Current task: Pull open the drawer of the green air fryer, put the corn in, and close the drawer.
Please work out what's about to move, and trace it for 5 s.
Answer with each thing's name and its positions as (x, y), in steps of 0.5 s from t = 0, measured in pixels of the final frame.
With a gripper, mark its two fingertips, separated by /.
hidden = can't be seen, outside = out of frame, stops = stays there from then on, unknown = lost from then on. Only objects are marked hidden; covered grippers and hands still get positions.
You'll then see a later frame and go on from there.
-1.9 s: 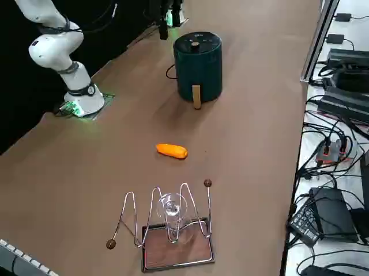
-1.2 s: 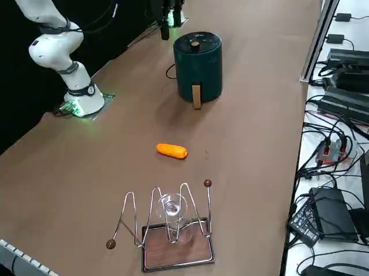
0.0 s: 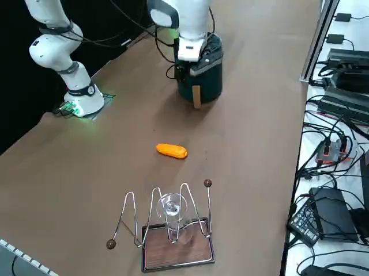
green air fryer drawer with wooden handle: (199, 86) (199, 86) (199, 86) (199, 86) (199, 86) (199, 86) (199, 87) (199, 89) (199, 92) (200, 96) (201, 98)
gripper: (188, 88)/(206, 78) (189, 86)/(210, 82) (192, 87)/(212, 87) (191, 89)/(211, 89) (190, 90)/(210, 91) (193, 90)/(211, 90) (197, 91)/(206, 91) (197, 93)/(207, 93) (196, 96)/(206, 96) (196, 102)/(207, 103) (198, 105)/(208, 106)

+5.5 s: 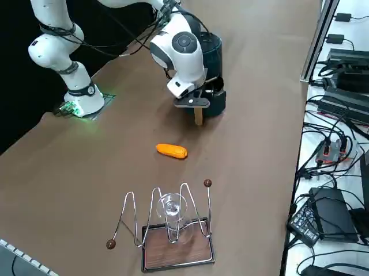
orange corn cob: (172, 151) (172, 151) (172, 151) (172, 151) (172, 151) (172, 151) (176, 140) (185, 118) (194, 96) (200, 87) (204, 91)
gripper: (196, 107)/(210, 108) (191, 109)/(212, 108) (182, 121)/(203, 117) (172, 139)/(190, 126) (170, 151)/(186, 138) (171, 158)/(184, 144) (175, 157)/(183, 148) (184, 126)/(191, 117) (197, 97)/(204, 87) (203, 93)/(210, 84) (203, 96)/(212, 83)

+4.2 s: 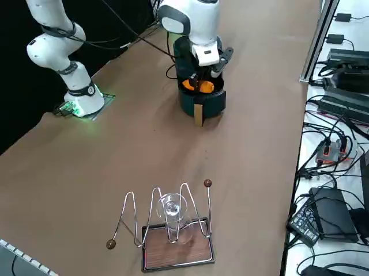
orange corn cob: (198, 86) (202, 89) (206, 93) hidden hidden (206, 94) (206, 94) (206, 94) hidden hidden hidden
gripper: (201, 93)/(207, 84) (204, 95)/(210, 86) (204, 94)/(215, 80) (194, 106)/(208, 92) (187, 114)/(207, 106) (190, 117)/(211, 115) (192, 114)/(213, 114) (193, 113)/(213, 115) (194, 114)/(212, 116) (198, 114)/(208, 114) (197, 110)/(207, 110)

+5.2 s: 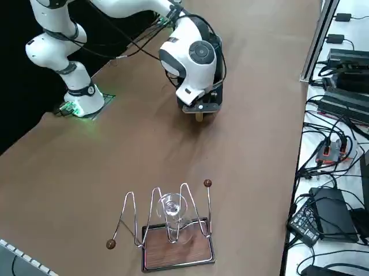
green air fryer drawer with wooden handle: (200, 96) (200, 94) (200, 93) (200, 92) (200, 91) (199, 90) stops
gripper: (198, 109)/(208, 109) (200, 106)/(209, 105) (200, 104)/(209, 103) (200, 103)/(209, 103) (199, 103)/(208, 102) (198, 102)/(208, 101) (199, 99)/(208, 98) (199, 98)/(208, 97) (196, 94)/(215, 92) (189, 88)/(209, 85) (185, 76)/(205, 68)

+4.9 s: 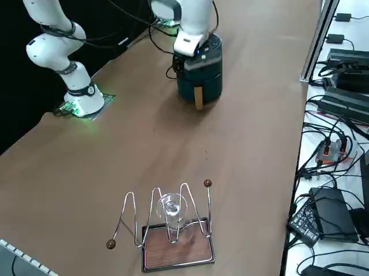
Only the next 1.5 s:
gripper: (186, 79)/(206, 73) (183, 68)/(200, 54) (177, 53)/(189, 38) (175, 39)/(187, 26)

